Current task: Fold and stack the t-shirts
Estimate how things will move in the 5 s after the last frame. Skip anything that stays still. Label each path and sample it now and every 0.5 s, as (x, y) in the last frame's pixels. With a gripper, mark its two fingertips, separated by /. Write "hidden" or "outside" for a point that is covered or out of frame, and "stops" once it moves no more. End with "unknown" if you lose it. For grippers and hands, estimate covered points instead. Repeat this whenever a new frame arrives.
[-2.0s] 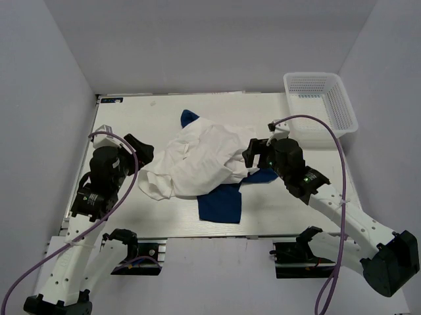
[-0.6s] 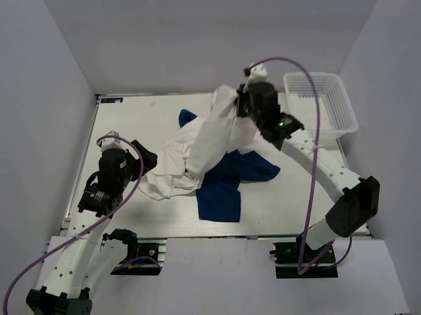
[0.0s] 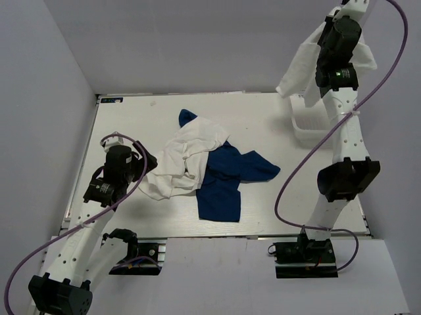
white t-shirt: (325, 62) (308, 106) (308, 106) (308, 106) (308, 106) (307, 106) (307, 106) (307, 106) (309, 107) stops
white t-shirt: (182, 160) (182, 160) (182, 160) (181, 158) (177, 148) (230, 133) (283, 118) (320, 107) stops
robot's left gripper: (136, 170)/(155, 158) (136, 171)/(155, 159) (128, 175)/(146, 161) (119, 181)/(137, 166) (119, 183)/(137, 167) (130, 176)/(148, 162) (134, 172)/(153, 158) (135, 172)/(154, 159) (140, 173)/(158, 161) (145, 174)/(164, 163) (147, 174)/(165, 163)
robot's right gripper: (335, 26)/(335, 26) (307, 82)/(327, 86) (185, 142)/(200, 128) (164, 181)/(171, 170) (170, 145)/(171, 144) (269, 40)/(270, 40) (330, 76)/(331, 77) (301, 108)/(319, 112) (282, 97)/(301, 89) (272, 121)/(277, 104) (277, 124)/(279, 107)

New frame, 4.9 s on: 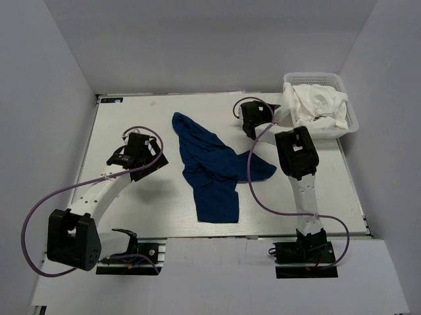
navy blue t-shirt: (217, 169) (217, 169) (217, 169) (217, 169) (217, 169) (217, 169) (217, 169) (217, 173) (212, 158) (203, 135) (213, 157)
robot's left gripper: (146, 173)/(165, 163) (147, 176)/(166, 165) (148, 174)/(167, 164) (151, 169)/(170, 160) (155, 148)/(173, 139) (168, 119)/(186, 113) (181, 122)/(181, 122) (175, 131)/(175, 131) (156, 98)/(156, 98) (80, 76)/(80, 76) (66, 82)/(66, 82)
robot's right gripper: (277, 123)/(279, 106) (283, 114)/(284, 108) (276, 93)/(276, 93) (330, 89)/(330, 89) (304, 97)/(325, 98) (268, 133)/(288, 133) (262, 157)/(281, 158) (260, 167)/(260, 167) (271, 123)/(271, 123) (334, 91)/(334, 91) (364, 55)/(364, 55)

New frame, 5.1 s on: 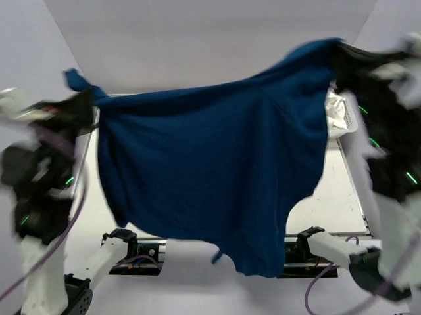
navy blue t-shirt: (214, 160) (192, 196) (188, 196) (189, 193) (197, 179) (206, 159) (206, 156) (206, 156) (206, 156) (205, 156) (203, 159)
robot's left gripper: (91, 85)/(91, 85) (134, 149)/(153, 140) (131, 158)/(151, 147) (141, 161)/(159, 151) (153, 147)/(170, 138) (161, 127)/(178, 119) (120, 171)/(136, 155) (115, 185)/(126, 169) (127, 176)/(127, 176) (123, 176)/(123, 176) (121, 181)/(121, 181)
robot's right gripper: (330, 41)/(330, 41) (242, 128)/(260, 124) (222, 160)/(238, 155) (226, 166)/(244, 166) (237, 133)/(254, 135) (248, 111)/(265, 112) (219, 157)/(236, 149) (221, 209)/(237, 197) (225, 228)/(240, 214) (221, 238)/(231, 224) (233, 223)/(233, 223)

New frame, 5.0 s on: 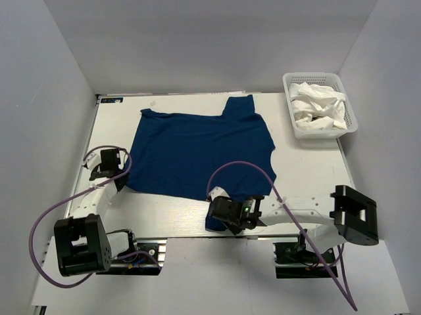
navy blue t-shirt: (203, 159) (203, 151) (202, 144) (201, 142) (201, 141) (201, 139) (201, 139) (201, 142) (209, 169) stops
robot's left gripper: (121, 181)/(121, 181) (123, 160)/(123, 160) (128, 141)/(128, 141) (128, 137)/(140, 123) (128, 144)/(142, 131) (132, 149)/(146, 137) (133, 143)/(148, 131) (137, 147)/(151, 135) (137, 195)/(152, 180) (128, 157)/(143, 142) (132, 149)/(141, 141)
robot's right gripper: (233, 225)/(233, 225) (239, 181)/(239, 181) (249, 149)/(249, 149) (241, 140)/(260, 135) (228, 161)/(245, 158) (211, 132)/(226, 131) (224, 141)/(241, 141) (227, 171)/(244, 172) (248, 198)/(266, 200) (245, 142)/(265, 145) (241, 115)/(260, 115)

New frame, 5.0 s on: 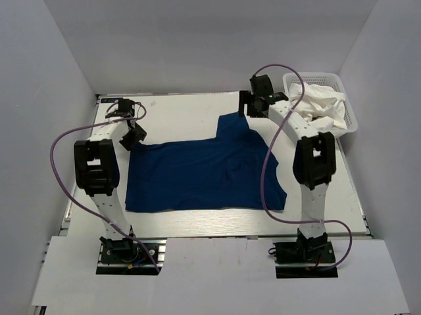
navy blue t-shirt: (209, 172) (209, 172) (209, 172) (209, 176) (207, 181) (205, 184) (205, 184) (205, 184) (203, 185) stops
robot's left gripper: (132, 149)/(141, 140) (136, 149)/(136, 149) (136, 149)/(136, 149) (134, 152)/(134, 152) (132, 165)/(132, 165) (129, 173)/(130, 172) (124, 181)/(137, 164) (139, 178)/(153, 163) (138, 175)/(153, 161) (137, 175)/(151, 161) (135, 176)/(149, 162)
robot's right gripper: (241, 115)/(260, 116) (234, 114)/(250, 113) (236, 115)/(236, 115) (241, 118)/(241, 118) (247, 157)/(247, 157) (249, 182)/(251, 181) (236, 193)/(253, 184) (230, 181)/(248, 175) (217, 199)/(231, 192) (213, 219)/(223, 209) (220, 193)/(236, 186)

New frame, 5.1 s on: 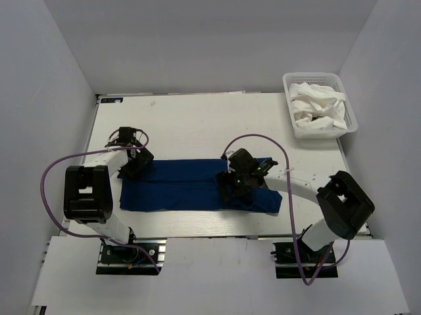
navy blue t-shirt: (200, 185) (199, 186) (200, 185) (201, 183) (201, 174) (199, 169) (204, 166) (224, 161) (229, 159) stops
robot's left gripper: (134, 176)/(149, 163) (129, 177)/(145, 164) (138, 161)/(155, 149) (149, 189)/(168, 181) (174, 203)/(195, 200) (163, 194)/(185, 193) (172, 201)/(192, 201) (217, 209)/(237, 213) (224, 217)/(244, 224) (192, 221)/(213, 223) (199, 216)/(213, 217)
robot's right gripper: (220, 199)/(237, 192) (212, 215)/(225, 208) (227, 184)/(245, 183) (238, 177)/(256, 181) (231, 122)/(247, 125) (223, 125)/(240, 124) (223, 138)/(240, 140) (221, 118)/(237, 121) (217, 116)/(233, 115) (243, 162)/(261, 165) (250, 204)/(267, 207)

